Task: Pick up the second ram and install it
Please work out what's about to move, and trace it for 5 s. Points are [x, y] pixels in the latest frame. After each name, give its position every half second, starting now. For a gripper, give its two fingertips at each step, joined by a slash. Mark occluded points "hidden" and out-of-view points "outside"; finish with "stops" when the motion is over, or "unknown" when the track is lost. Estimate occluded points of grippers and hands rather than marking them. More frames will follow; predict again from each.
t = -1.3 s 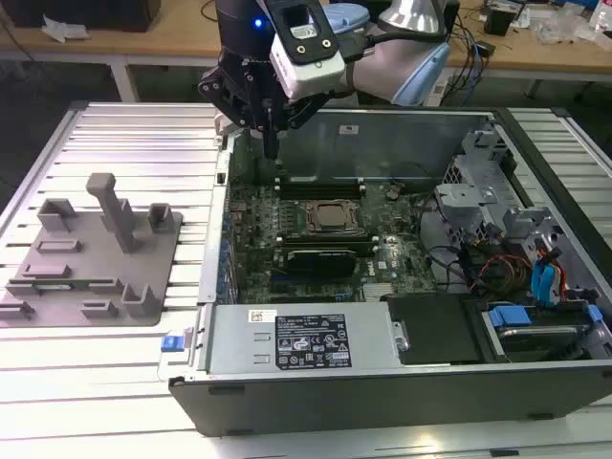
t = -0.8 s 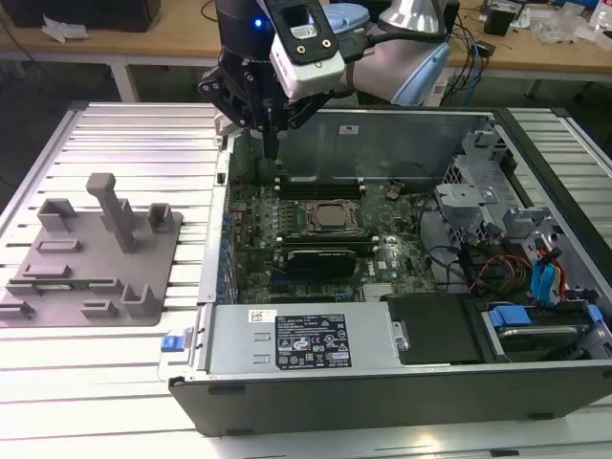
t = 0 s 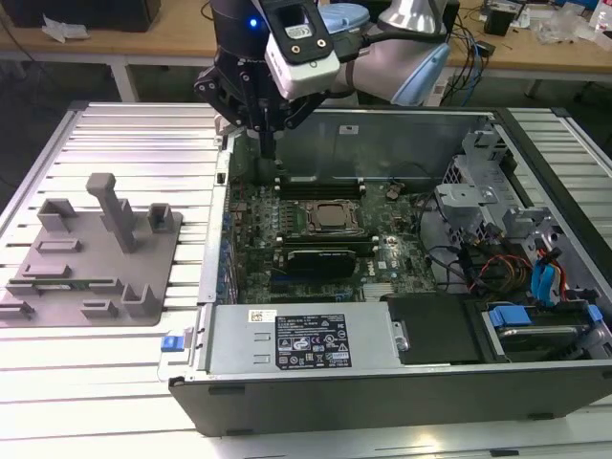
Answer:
gripper: [261, 175]/[261, 175] [251, 175]/[251, 175] [245, 175]/[245, 175] [229, 175]/[229, 175] [217, 175]/[217, 175] [212, 175]/[212, 175] [209, 175]/[209, 175] [200, 175]/[200, 175] [194, 176]/[194, 176] [185, 178]/[185, 178] [170, 182]/[170, 182]

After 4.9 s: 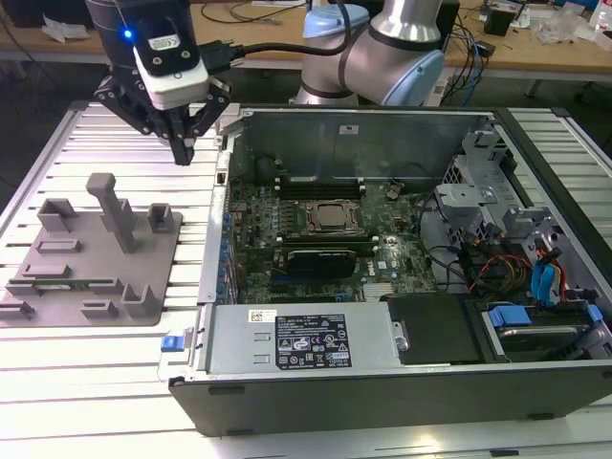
gripper: [173, 181]/[173, 181] [159, 183]/[159, 183] [148, 185]/[148, 185] [134, 187]/[134, 187] [116, 188]/[116, 188] [101, 190]/[101, 190] [76, 192]/[76, 192] [53, 195]/[53, 195] [32, 197]/[32, 197] [15, 200]/[15, 200] [0, 204]/[0, 204]

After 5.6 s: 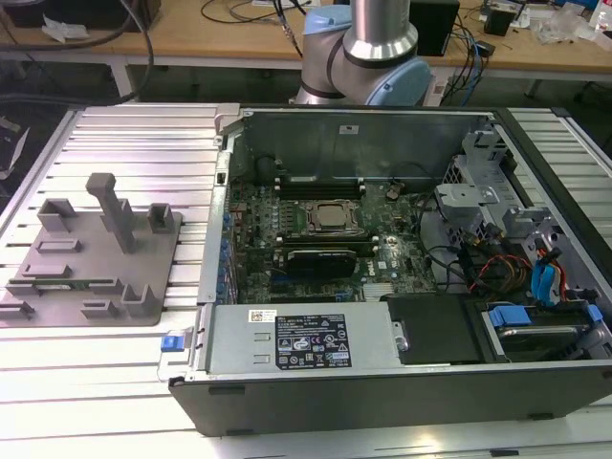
gripper: outside outside outside outside outside outside outside outside [0, 252]/[0, 252] [3, 257]/[3, 257] [4, 260]/[4, 260]

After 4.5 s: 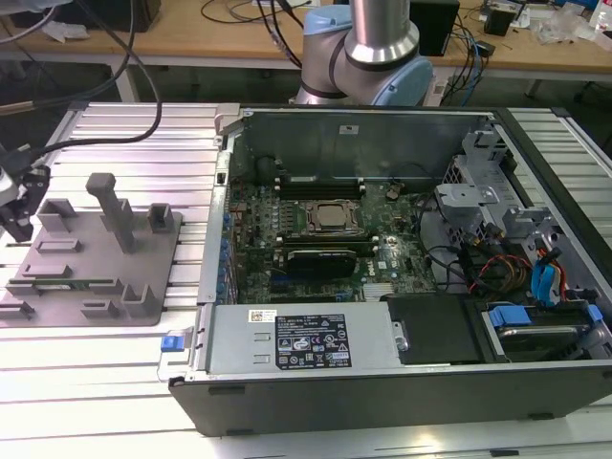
gripper: [3, 257]/[3, 257] [4, 260]/[4, 260] [4, 262]/[4, 262] [5, 264]/[5, 264] [5, 266]/[5, 266] [5, 268]/[5, 268] [7, 271]/[7, 271] [10, 274]/[10, 274] [14, 277]/[14, 277] [17, 284]/[17, 284] [18, 289]/[18, 289]

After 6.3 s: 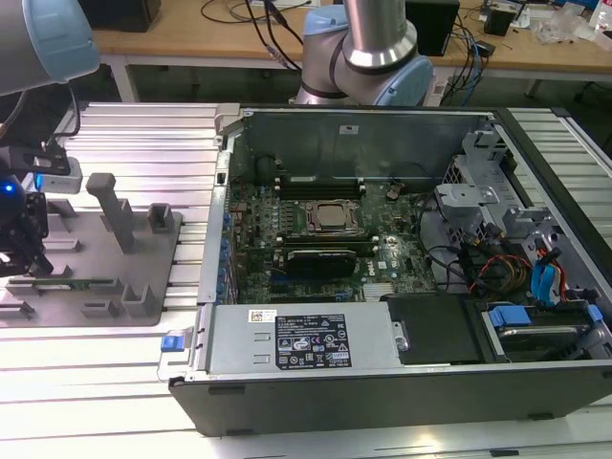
green RAM stick: [63, 284] [63, 284] [63, 284] [63, 284] [63, 284] [63, 284] [63, 284] [63, 284] [60, 280] [57, 275] [54, 271]
gripper: [22, 294]/[22, 294] [23, 296]/[23, 296] [24, 297]/[24, 297] [28, 289]/[20, 306] [30, 294]/[23, 310] [30, 295]/[24, 311] [30, 300]/[28, 306] [32, 300]/[30, 306] [31, 303]/[31, 303] [31, 303]/[31, 303] [24, 295]/[24, 295]

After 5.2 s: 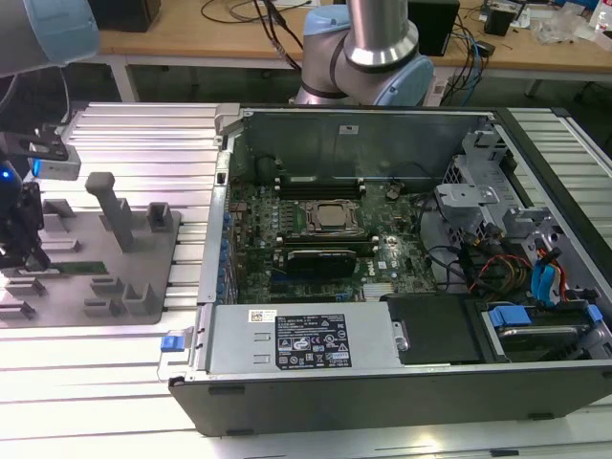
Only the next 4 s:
green RAM stick: [53, 269] [47, 260] [42, 252] [38, 245] [33, 239] [28, 232] [19, 221] [9, 205] [3, 196]
gripper: [20, 290]/[20, 290] [14, 281]/[14, 281] [6, 271]/[6, 271] outside outside outside outside outside outside

